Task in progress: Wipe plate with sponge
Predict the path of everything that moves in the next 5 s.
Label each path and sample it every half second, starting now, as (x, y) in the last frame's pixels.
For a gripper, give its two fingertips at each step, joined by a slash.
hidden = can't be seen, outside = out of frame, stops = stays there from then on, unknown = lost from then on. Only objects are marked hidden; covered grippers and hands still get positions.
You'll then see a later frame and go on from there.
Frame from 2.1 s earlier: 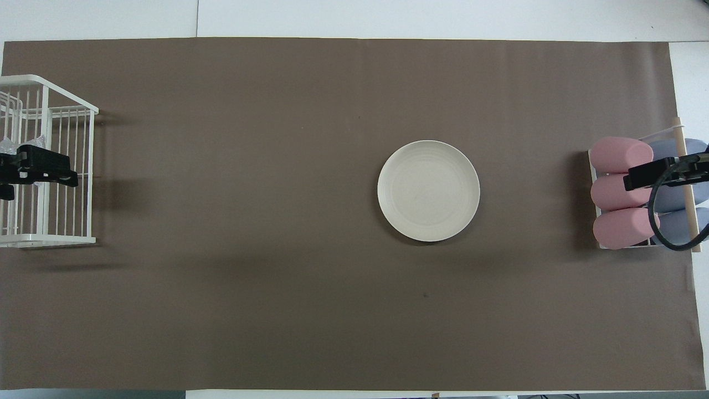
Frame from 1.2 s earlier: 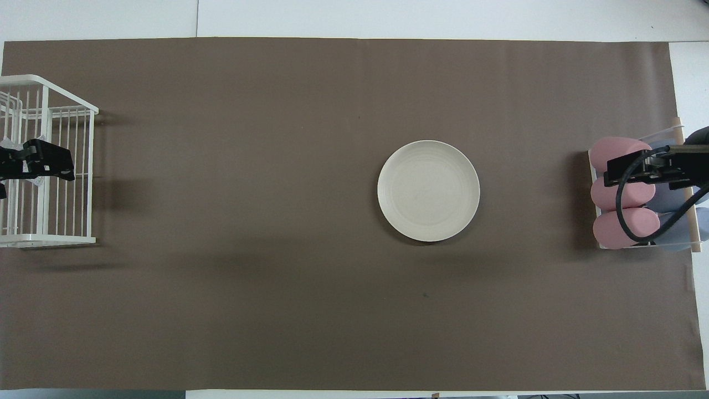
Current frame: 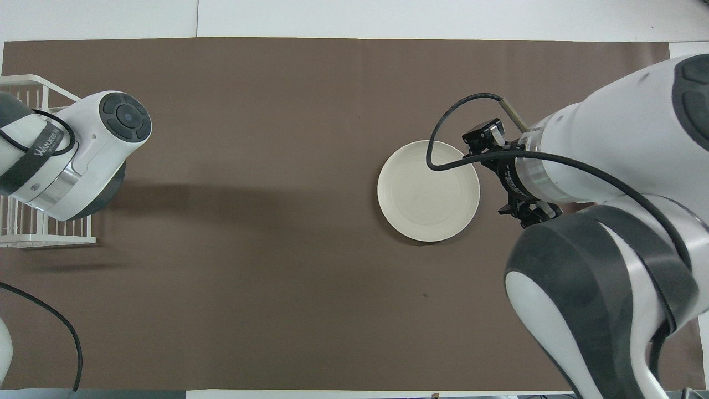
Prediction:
silver mesh sponge: hidden hidden (17, 161) (46, 153) (94, 139) (182, 165) (228, 189) (261, 210) (267, 213) stops
robot's left gripper: (49, 160)/outside (24, 160)/(21, 160) (8, 143)/(5, 143) (59, 154)/(56, 155) (74, 128)/(73, 130) (171, 157)/(171, 159) (240, 190)/(240, 192) (264, 205)/(264, 206) stops
robot's right gripper: (502, 205)/(469, 157) (415, 193)/(397, 138) (333, 215)/(321, 160) (327, 220)/(315, 165) (327, 221)/(314, 166) (316, 220)/(305, 164) (289, 217)/(282, 160) (279, 228)/(273, 174) (286, 231)/(280, 178) (296, 231)/(290, 193) (291, 217)/(290, 209)

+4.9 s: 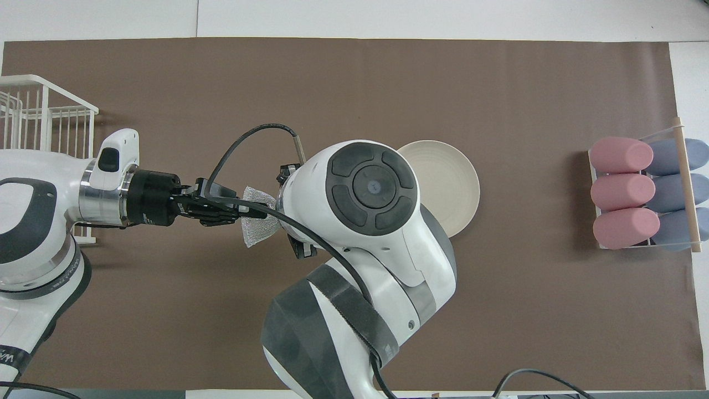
silver mesh sponge: (266, 216) (281, 212) (385, 198) (397, 212) (438, 197) (443, 196) (389, 208) (433, 188) (436, 189) (402, 199) (398, 195)
robot's left gripper: (263, 210)/(263, 211) (261, 206)/(260, 216) (248, 216)/(238, 230) (206, 217)/(185, 226) (190, 213)/(164, 219) stops
robot's right gripper: (291, 217)/(290, 209) (301, 208)/(299, 202) (399, 190)/(397, 185) (413, 203)/(411, 199) (455, 183)/(453, 180) (455, 182)/(452, 179) (403, 194)/(401, 191) (450, 172)/(447, 169) (448, 173)/(445, 170) (415, 186)/(413, 183) (411, 183)/(408, 179)

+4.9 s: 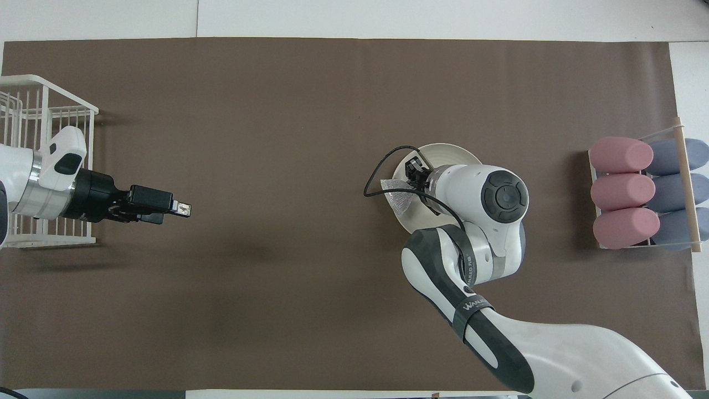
silver mesh sponge: (399, 196) (395, 190) (371, 230) (354, 235) (354, 233) (354, 232) (355, 232) (356, 233) (356, 228) (290, 214) (233, 212)
robot's left gripper: (186, 210)/(160, 218) (187, 202)/(164, 213) (198, 186)/(191, 204) (244, 198)/(241, 217) (338, 224)/(323, 238) (355, 236)/(340, 245) (358, 241)/(356, 242) (356, 242)/(355, 243) (345, 241)/(344, 242) (281, 227)/(279, 228) (227, 226)/(225, 227)
robot's right gripper: (413, 185)/(411, 181) (411, 179)/(409, 174) (390, 226)/(388, 220) (380, 227)/(379, 221) (380, 225)/(378, 219) (380, 225)/(378, 219) (379, 225)/(378, 219) (381, 228)/(377, 215) (452, 228)/(422, 179) (608, 186)/(556, 162) (618, 181)/(561, 172)

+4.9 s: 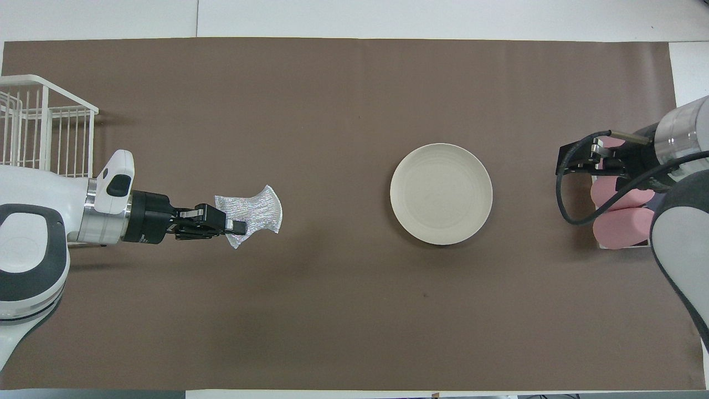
silver mesh sponge: (249, 215) (188, 203) (121, 188) (28, 180) hidden hidden hidden (11, 157) (13, 157) (17, 156) (19, 155)
robot's left gripper: (241, 227)/(240, 228) (182, 212)/(179, 213) (119, 202)/(114, 202) (31, 181)/(25, 181) outside outside outside (15, 160)/(10, 160) (25, 164)/(20, 163) (35, 163)/(1, 163) (50, 160)/outside
robot's right gripper: (616, 183)/(560, 169) (643, 171)/(587, 171) (669, 171)/(611, 171) stops

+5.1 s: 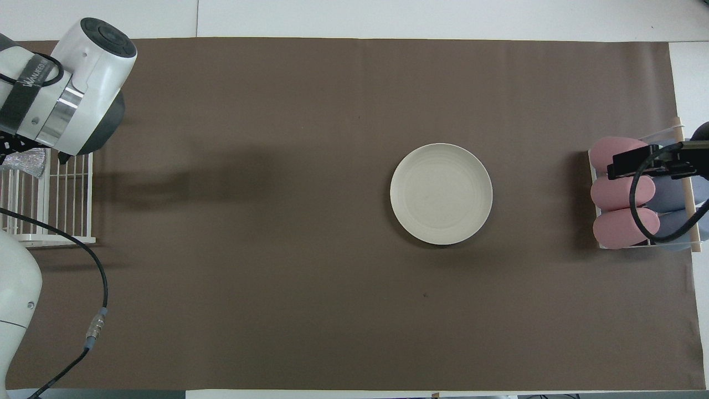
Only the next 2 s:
robot's left gripper: (54, 160)/outside (46, 150)/outside (21, 157)/outside (40, 188)/outside (52, 191)/outside

